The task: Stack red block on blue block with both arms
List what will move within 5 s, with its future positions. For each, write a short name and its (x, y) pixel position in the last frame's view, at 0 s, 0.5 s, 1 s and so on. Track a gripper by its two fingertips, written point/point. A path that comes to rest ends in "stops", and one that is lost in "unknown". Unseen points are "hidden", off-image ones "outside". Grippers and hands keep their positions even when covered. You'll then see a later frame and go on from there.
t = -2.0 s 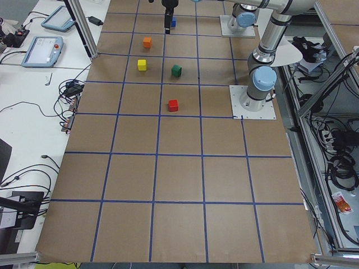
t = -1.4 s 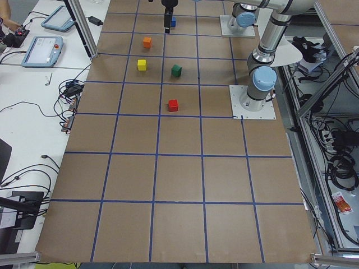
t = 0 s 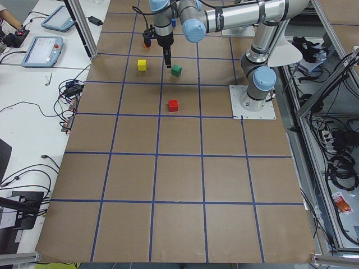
red block: (173, 105) (173, 105) (173, 105) (173, 105) (173, 105) (173, 104) (169, 94) (164, 84) (162, 64) (165, 52) (164, 50)
robot's left gripper: (169, 66)/(169, 54) (171, 94)/(170, 81) (172, 104)/(172, 92) (172, 108)/(172, 96) (172, 110)/(172, 98) (173, 110)/(172, 98) (173, 109)/(172, 100) (166, 95)/(166, 88) (162, 60)/(163, 54) (166, 51)/(167, 46) (163, 53)/(164, 47)

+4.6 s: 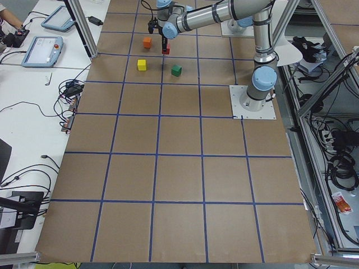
robot's left gripper: (166, 52)/(167, 46) (163, 54)/(164, 48) (162, 54)/(163, 48) (158, 48)/(159, 38) (158, 43)/(159, 32) (166, 39)/(168, 28) stops
robot's right gripper: outside outside outside outside (177, 5)/outside (173, 15)/(174, 9) (166, 27)/(165, 21) (164, 40)/(162, 33) (164, 48)/(161, 41) (165, 54)/(162, 47) (164, 56)/(161, 50)

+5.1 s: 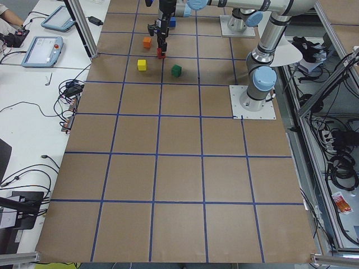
red block: (161, 53) (161, 49) (162, 43) (168, 23) (172, 12) (172, 11) (173, 12) (173, 14) stops
robot's right gripper: (164, 56)/(161, 50) (163, 56)/(162, 52) (164, 44)/(163, 40) (170, 23)/(170, 20) (172, 15)/(172, 11) (173, 14)/(173, 10) (176, 14)/(175, 10) (176, 15)/(175, 11) (176, 17)/(175, 13) stops

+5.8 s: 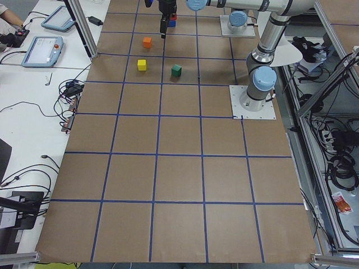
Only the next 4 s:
robot's right gripper: (174, 18)/(174, 14) (174, 18)/(174, 14) (175, 18)/(174, 13) (174, 15)/(173, 8) (177, 7)/(177, 1) outside outside outside outside

